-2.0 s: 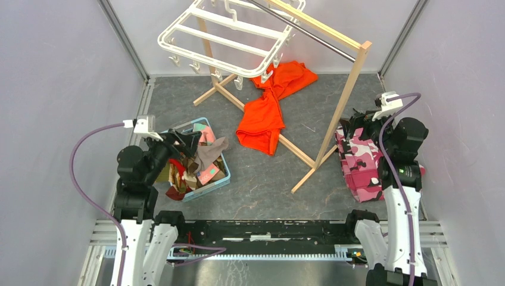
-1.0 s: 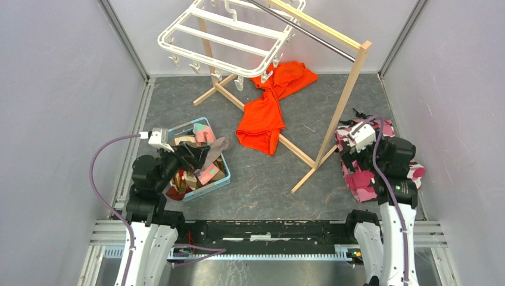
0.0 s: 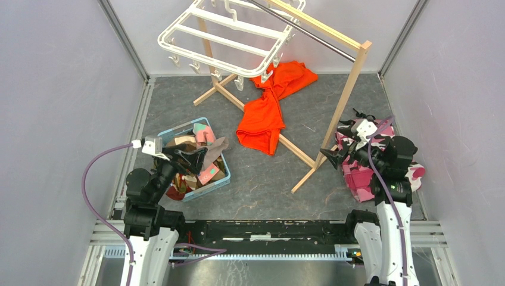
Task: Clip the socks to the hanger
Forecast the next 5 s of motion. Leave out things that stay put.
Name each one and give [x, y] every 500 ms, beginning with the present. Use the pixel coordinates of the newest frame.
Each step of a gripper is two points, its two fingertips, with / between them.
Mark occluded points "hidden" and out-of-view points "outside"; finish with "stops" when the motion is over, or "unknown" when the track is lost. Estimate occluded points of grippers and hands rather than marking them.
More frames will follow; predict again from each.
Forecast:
white clip hanger: [231, 36] [232, 35] [239, 31] [250, 24] [265, 21] [270, 21] stops
wooden rack: [282, 91] [284, 90] [295, 82] [304, 73] [311, 67] stops
orange garment: [273, 106] [274, 105] [279, 101] [285, 97] [289, 94] stops
robot's left gripper: [187, 144]/[205, 147] [188, 144]/[206, 147] [188, 144]/[206, 147] [189, 144]/[207, 147] [189, 144]/[207, 147] [189, 144]/[207, 147] [190, 144]/[208, 147] [197, 143]/[213, 146] [211, 152]/[228, 153] [224, 145]/[245, 155] [214, 141]/[231, 156]
robot's right gripper: [321, 148]/[337, 130] [326, 133]/[341, 121] [342, 113]/[359, 104] [359, 91]/[378, 84] [373, 76]/[391, 72] [379, 84]/[404, 80] [361, 121]/[383, 106] [333, 153]/[343, 131] [316, 165]/[323, 144] [312, 162]/[320, 141] [312, 163]/[319, 142]

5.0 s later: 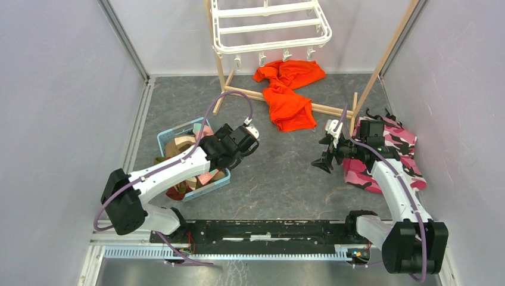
pink patterned sock: [205, 136] [205, 136] [205, 136] [203, 132] [198, 125] [198, 118] [210, 117] [244, 133] [270, 157] [280, 159] [281, 158]
grey-brown sock: hidden hidden [210, 153] [207, 151] [201, 147] [203, 148] [208, 151] [208, 151] hidden [208, 151] [208, 151]
robot's left gripper: [212, 143]/[227, 157] [211, 143]/[220, 152] [194, 126]/[208, 128] [199, 132]/[206, 133] [194, 128]/[194, 128] [181, 111]/[181, 111] [192, 103]/[192, 103] [236, 129]/[236, 129] [275, 155]/[275, 155] [276, 149]/[276, 149] [279, 145]/[279, 145]
robot's right gripper: [311, 163]/[319, 143] [311, 164]/[318, 144] [310, 166]/[316, 146] [309, 166]/[315, 146] [309, 166]/[315, 146] [308, 167]/[314, 146] [308, 167]/[313, 146] [298, 175]/[297, 151] [284, 178]/[280, 152] [286, 187]/[279, 162] [282, 180]/[279, 163]

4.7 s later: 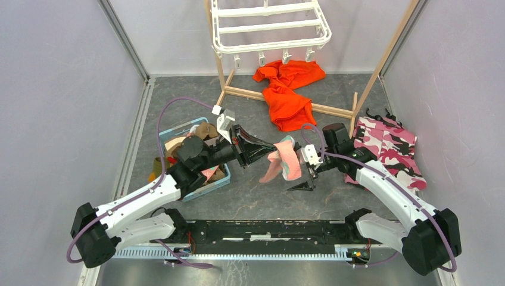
pink patterned sock: [283, 160] [280, 156] [276, 153] [279, 158] [282, 160] [283, 161] [282, 162] [282, 161] [276, 151] [273, 155] [269, 159]
robot's left gripper: [276, 146]/[276, 146] [278, 144]/[278, 144] [250, 140]/[254, 140] [244, 146]/[256, 148] [264, 170]/[271, 178] [276, 175]/[276, 175] [273, 168]/[278, 172] [278, 171]/[278, 171] [269, 161]/[269, 161] [270, 147]/[270, 147] [274, 148]/[274, 148]
robot's right gripper: [287, 189]/[279, 165] [280, 169]/[280, 169] [282, 165]/[282, 165] [286, 160]/[286, 160] [287, 159]/[287, 159] [287, 158]/[287, 158] [288, 159]/[288, 159] [288, 160]/[288, 159] [293, 159]/[294, 139] [284, 169]/[282, 143] [282, 153]/[282, 147]

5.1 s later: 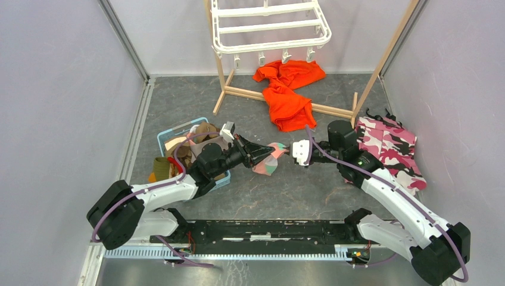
robot's left gripper: [274, 148]/[274, 148] [258, 154]/[264, 156] [261, 160]/[269, 180] [282, 147]/[288, 168] [287, 160]/[288, 167] [284, 165]/[284, 165] [276, 159]/[276, 159] stops
robot's right gripper: [282, 151]/[282, 149] [286, 159]/[286, 159] [287, 162]/[287, 162] [290, 163]/[290, 163] [290, 163]/[290, 163] [295, 164]/[292, 155] [304, 142]/[303, 115] [315, 107]/[323, 80] [313, 82]/[322, 62] [314, 69]/[321, 54] [311, 63]/[318, 49]

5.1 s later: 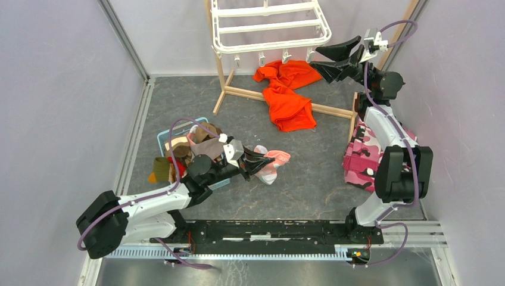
pink patterned sock: [270, 164] [270, 164] [270, 164] [271, 163] [274, 161] [285, 142] [286, 122] [289, 115] [290, 110] stops
robot's left gripper: [274, 157]/[274, 157] [274, 158]/[274, 158] [274, 158]/[274, 158] [274, 158]/[274, 158] [278, 151]/[278, 151] [294, 111]/[294, 111] [300, 91]/[300, 91] [301, 80]/[301, 80] [304, 72]/[304, 72] stops
robot's right gripper: [310, 61]/[317, 48] [305, 58]/[310, 45] [302, 56]/[307, 44] [301, 52]/[305, 44] [302, 50]/[304, 47] stops

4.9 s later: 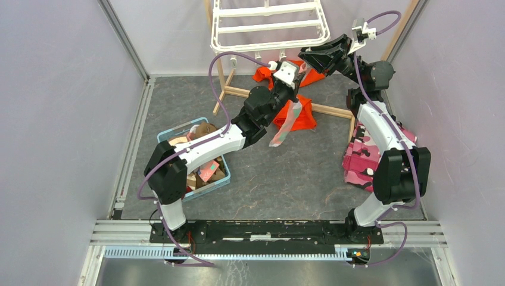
pink patterned sock: [290, 108] [291, 109] [290, 107] [290, 106] [290, 104] [289, 104] [289, 104] [290, 104] [289, 102] [288, 99] [289, 97]
robot's left gripper: [304, 72]/[304, 72] [304, 72]/[304, 72] [302, 68]/[302, 68] [301, 69]/[301, 69] [300, 66]/[300, 66] [301, 66]/[301, 66] [301, 65]/[301, 65] [300, 65]/[300, 65] [293, 67]/[300, 69] [267, 88]/[281, 94] [238, 127]/[255, 136]
robot's right gripper: [300, 52]/[301, 49] [299, 52]/[300, 49] [298, 52]/[300, 49] [298, 53]/[300, 49] [298, 53]/[300, 49] [298, 53]/[300, 49] [298, 54]/[300, 49] [296, 62]/[301, 47] [307, 71]/[319, 50] [316, 108]/[328, 86] [313, 145]/[322, 124]

